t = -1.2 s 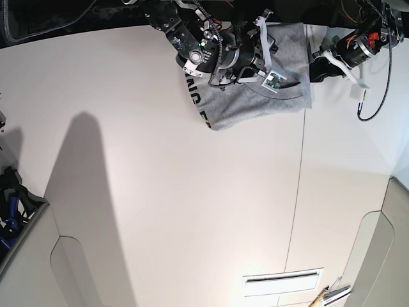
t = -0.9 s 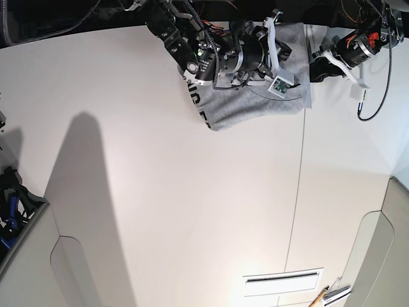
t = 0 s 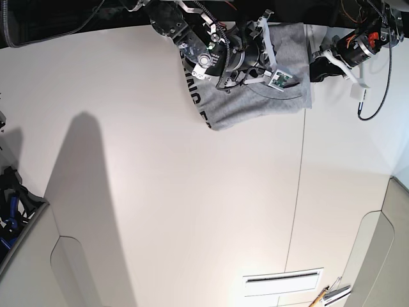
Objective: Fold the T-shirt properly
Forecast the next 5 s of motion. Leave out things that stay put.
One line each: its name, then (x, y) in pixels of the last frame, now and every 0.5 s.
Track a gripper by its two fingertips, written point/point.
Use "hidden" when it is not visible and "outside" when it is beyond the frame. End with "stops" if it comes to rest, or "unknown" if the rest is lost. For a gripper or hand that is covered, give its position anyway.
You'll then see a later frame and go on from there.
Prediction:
grey T-shirt with black lettering: (246, 74) (246, 74) (245, 72) (245, 72) (244, 72) (238, 73) (235, 66) (235, 65) (235, 65) (235, 65) (246, 70)
robot's left gripper: (304, 72)/(303, 72) (303, 72)/(303, 72) (304, 72)/(303, 72) (310, 78)/(309, 78) (297, 61)/(297, 60) (289, 82)/(289, 82) (272, 124)/(271, 124) (279, 49)/(271, 39) (267, 37)/(256, 24) (253, 30)/(252, 29) (296, 61)/(295, 60)
robot's right gripper: (269, 61)/(269, 61) (303, 57)/(303, 57) (266, 103)/(265, 103) (231, 116)/(231, 116) (222, 101)/(222, 101) (198, 92)/(198, 92) (201, 79)/(201, 79) (185, 85)/(185, 85) (172, 85)/(172, 85) stops

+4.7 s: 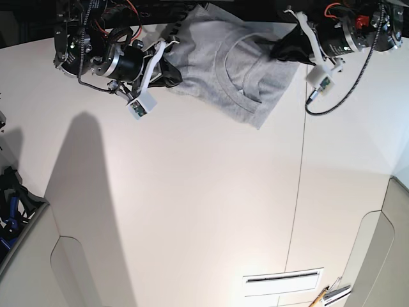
grey T-shirt with black lettering: (235, 65) (254, 73) (266, 78) (266, 78) (251, 89) (132, 101) (79, 101) (73, 100) stops
robot's left gripper: (274, 53)/(273, 52) (305, 71)/(304, 71) (343, 101)/(331, 96) outside outside outside outside outside outside outside outside
robot's right gripper: (173, 85)/(173, 85) (179, 86)/(179, 86) (197, 108)/(196, 108) (287, 103)/(287, 104) (244, 90)/(244, 91) (103, 98)/(103, 98) (78, 107)/(78, 107) (70, 141)/(70, 142) (63, 105)/(63, 105) outside outside

